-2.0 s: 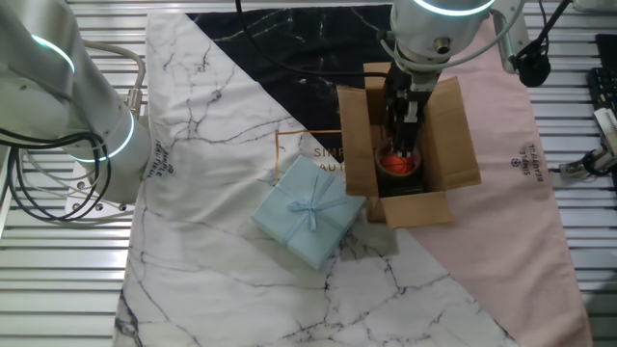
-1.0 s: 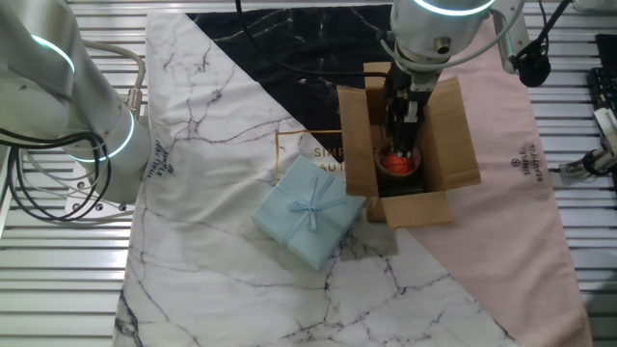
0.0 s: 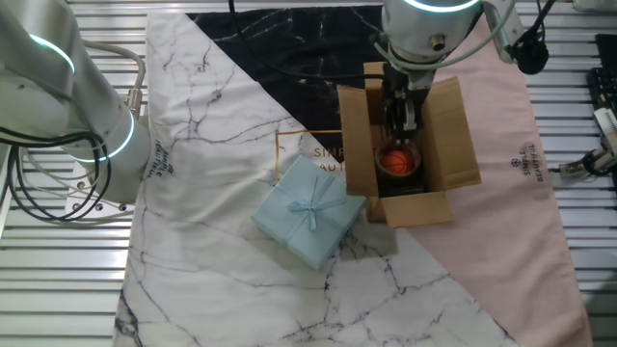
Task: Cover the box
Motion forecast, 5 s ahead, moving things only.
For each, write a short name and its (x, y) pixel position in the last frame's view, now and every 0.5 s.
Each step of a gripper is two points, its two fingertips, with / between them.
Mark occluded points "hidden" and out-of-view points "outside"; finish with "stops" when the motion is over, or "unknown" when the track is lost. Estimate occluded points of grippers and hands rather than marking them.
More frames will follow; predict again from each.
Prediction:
gripper: (391, 117)/(396, 137) (392, 123)/(392, 123) (393, 123)/(393, 123) (397, 122)/(397, 122) (397, 122)/(397, 122) (400, 99)/(400, 99) (397, 64)/(397, 64) (401, 51)/(401, 51) (404, 48)/(404, 48) stops

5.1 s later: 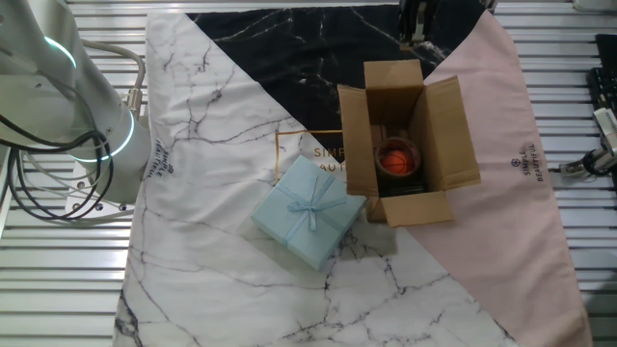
gripper: (405, 47)/(405, 47) (405, 47)/(405, 47) (405, 47)/(405, 47) (405, 46)/(405, 46) (404, 46)/(404, 46) (400, 42)/(400, 42) (393, 43)/(393, 43) (389, 48)/(389, 48) (388, 51)/(388, 51) (388, 54)/(388, 54) (388, 57)/(388, 57)

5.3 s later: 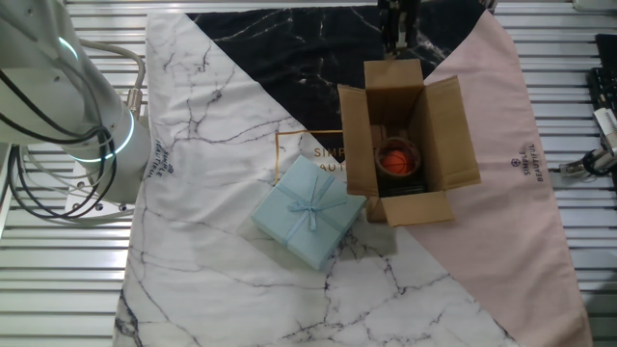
gripper: (389, 57)/(389, 57) (390, 61)/(390, 61) (390, 63)/(390, 63) (390, 63)/(390, 63) (391, 63)/(391, 63) (393, 61)/(393, 61) (395, 62)/(395, 62) (394, 66)/(394, 66) (394, 70)/(394, 70) (393, 77)/(393, 77) (393, 82)/(393, 82)

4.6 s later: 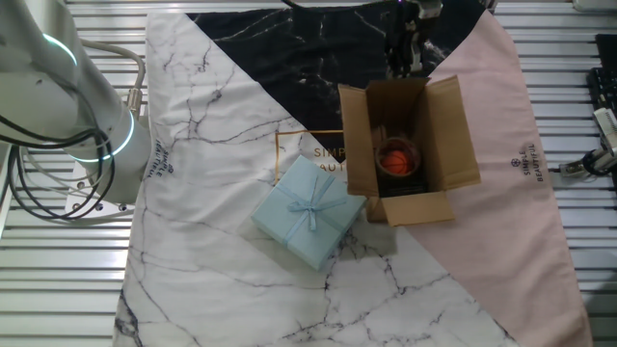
gripper: (393, 79)/(393, 79) (393, 84)/(393, 84) (392, 89)/(392, 89) (393, 91)/(393, 91) (394, 96)/(394, 96) (395, 101)/(395, 101) (395, 104)/(395, 104) (394, 108)/(394, 108) stops

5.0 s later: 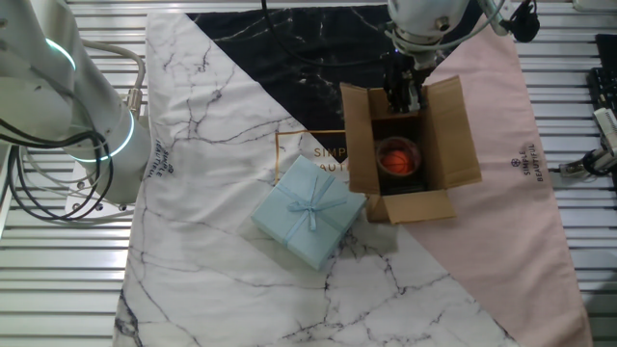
gripper: (394, 110)/(394, 110) (397, 105)/(397, 105) (397, 99)/(397, 99) (396, 99)/(396, 99) (397, 111)/(397, 111) (395, 111)/(395, 111) (393, 111)/(393, 111) (394, 111)/(394, 111) (394, 112)/(394, 112) (394, 115)/(394, 115) (400, 149)/(400, 149)

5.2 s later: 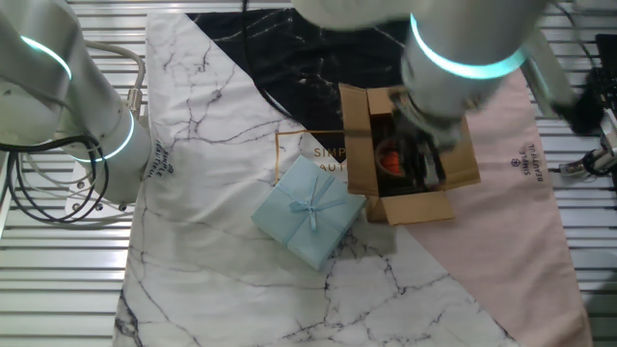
gripper: (405, 167)/(405, 167) (421, 185)/(421, 185) (426, 183)/(426, 183) (426, 183)/(426, 183) (426, 183)/(426, 183) (426, 182)/(426, 182) (428, 194)/(428, 194) (436, 222)/(436, 222) (443, 240)/(443, 240) (434, 244)/(434, 244) (429, 244)/(429, 244)

